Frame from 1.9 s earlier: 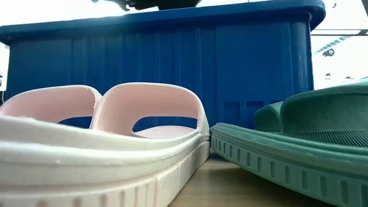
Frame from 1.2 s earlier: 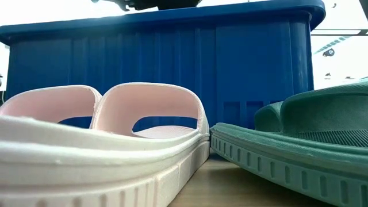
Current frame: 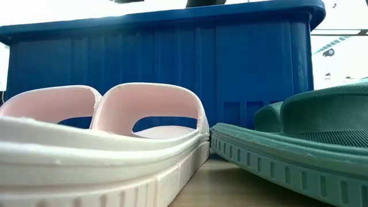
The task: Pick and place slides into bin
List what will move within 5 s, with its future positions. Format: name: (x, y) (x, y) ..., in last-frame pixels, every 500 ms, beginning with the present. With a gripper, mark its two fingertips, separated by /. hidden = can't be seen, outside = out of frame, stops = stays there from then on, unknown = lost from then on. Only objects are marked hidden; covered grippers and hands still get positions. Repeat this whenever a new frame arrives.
blue plastic bin: (163, 82) (163, 82) (163, 82) (163, 82) (163, 82) (164, 82) (170, 83) (174, 84) stops

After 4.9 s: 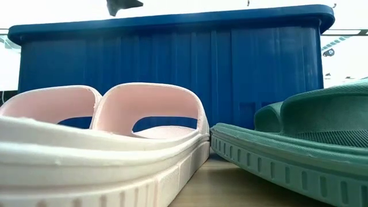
blue plastic bin: (174, 84) (174, 84) (174, 84) (174, 84) (174, 84) (174, 84) (174, 84) (174, 84) (174, 84) (204, 84) (212, 84)
left gripper: outside outside outside outside outside outside outside outside (49, 78)/(62, 78) (62, 78)/(75, 78) (72, 79)/(85, 79)

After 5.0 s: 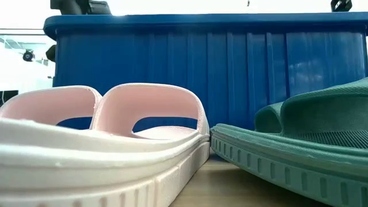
blue plastic bin: (212, 84) (218, 84) (225, 85) stops
left gripper: (72, 79)/(85, 79) (78, 68)/(90, 68) (84, 56)/(96, 56) outside outside outside outside outside outside outside outside
right gripper: (333, 18)/(339, 19) (334, 18)/(340, 19) (335, 17)/(340, 18) outside outside outside outside outside outside (315, 9)/(349, 26) (328, 34)/(357, 46)

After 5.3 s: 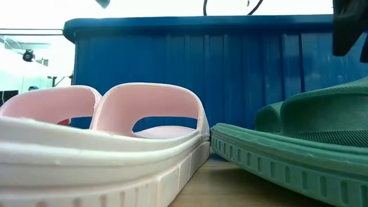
green slide sandal: (305, 125) (305, 126) (306, 122) (312, 98) hidden hidden hidden hidden hidden hidden hidden
right gripper: (339, 55)/(363, 62) (316, 81)/(341, 87) (300, 93)/(324, 93) (290, 64)/(308, 64) outside outside outside outside outside outside outside

